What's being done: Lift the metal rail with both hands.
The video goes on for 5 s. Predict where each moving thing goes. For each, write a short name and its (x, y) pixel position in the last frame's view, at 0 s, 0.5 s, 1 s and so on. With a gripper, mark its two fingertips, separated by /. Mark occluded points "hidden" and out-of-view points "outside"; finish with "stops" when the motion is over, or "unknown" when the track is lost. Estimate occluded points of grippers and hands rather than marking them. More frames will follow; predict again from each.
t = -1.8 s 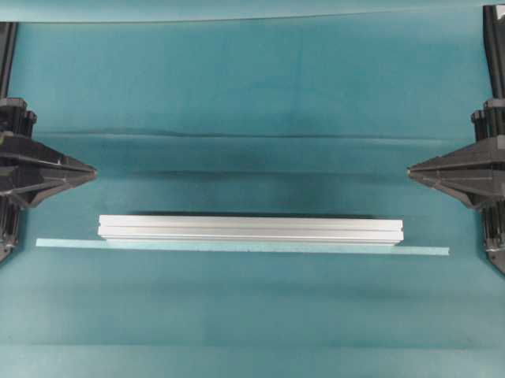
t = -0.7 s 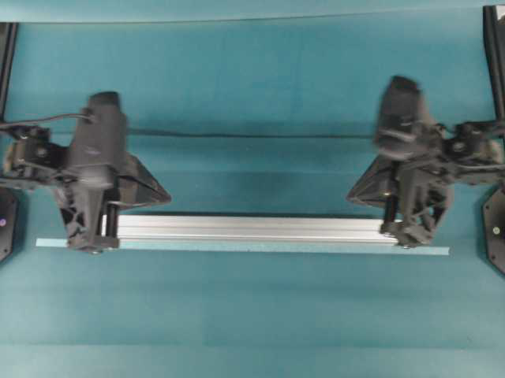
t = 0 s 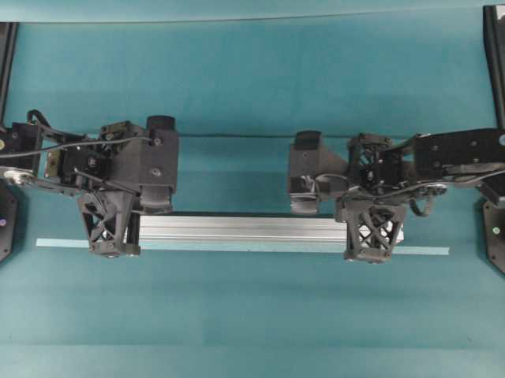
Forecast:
silver metal rail: (251, 229) (251, 229) (251, 229) (251, 229) (251, 229) (251, 229) (251, 229) (251, 230) (251, 229) (250, 223) (252, 212)
left gripper: (162, 208)/(162, 213) (159, 209)/(159, 219) (163, 201)/(162, 238) (175, 202)/(174, 243) (180, 204)/(179, 246) (185, 207)/(184, 248) (184, 211)/(182, 250) (184, 216)/(183, 244) (183, 219)/(182, 239) (181, 213)/(181, 234) (178, 201)/(177, 224)
right gripper: (335, 211)/(335, 217) (331, 212)/(330, 222) (324, 203)/(323, 243) (320, 205)/(319, 246) (320, 208)/(319, 249) (320, 211)/(319, 252) (316, 213)/(315, 253) (315, 218)/(314, 246) (314, 221)/(313, 242) (315, 215)/(314, 236) (320, 203)/(319, 225)

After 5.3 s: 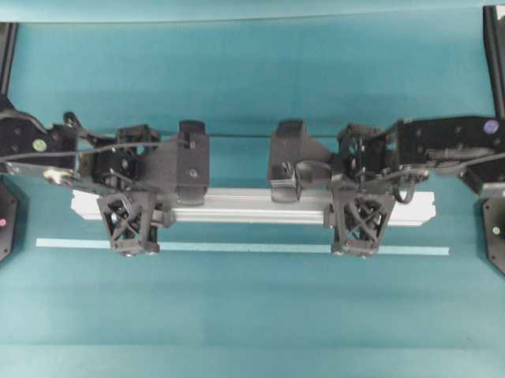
silver metal rail: (253, 206) (254, 194) (255, 183) (257, 170) (258, 156) (257, 149) (254, 159) (245, 185) (244, 201) (246, 215) (249, 224)
left gripper: (175, 194)/(174, 218) (170, 182)/(169, 208) (165, 170)/(164, 198) (161, 155)/(160, 186) (160, 139)/(159, 174) (158, 129)/(157, 166) (161, 140)/(160, 175) (168, 171)/(166, 197) (175, 188)/(174, 211) (182, 205)/(181, 227) (188, 214)/(187, 234)
right gripper: (325, 195)/(324, 220) (332, 184)/(331, 210) (339, 172)/(338, 200) (347, 159)/(345, 191) (355, 146)/(353, 182) (356, 137)/(354, 175) (344, 148)/(342, 183) (317, 178)/(316, 204) (307, 194)/(306, 218) (304, 207)/(303, 228) (306, 216)/(305, 237)

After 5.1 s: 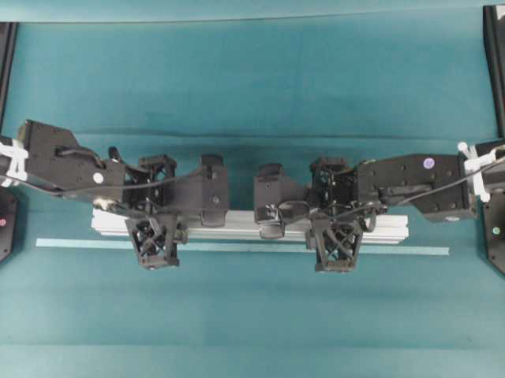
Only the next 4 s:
left gripper: (189, 215)/(188, 235) (190, 217)/(189, 238) (191, 219)/(190, 240) (191, 220)/(190, 240) (191, 220)/(190, 240) (190, 219)/(189, 242) (190, 218)/(189, 244) (188, 209)/(187, 243) (186, 202)/(185, 242)
right gripper: (306, 217)/(305, 239) (305, 220)/(304, 241) (305, 221)/(304, 242) (305, 222)/(304, 242) (305, 222)/(305, 243) (305, 222)/(305, 243) (305, 217)/(304, 248) (303, 211)/(301, 247) (300, 206)/(297, 246)

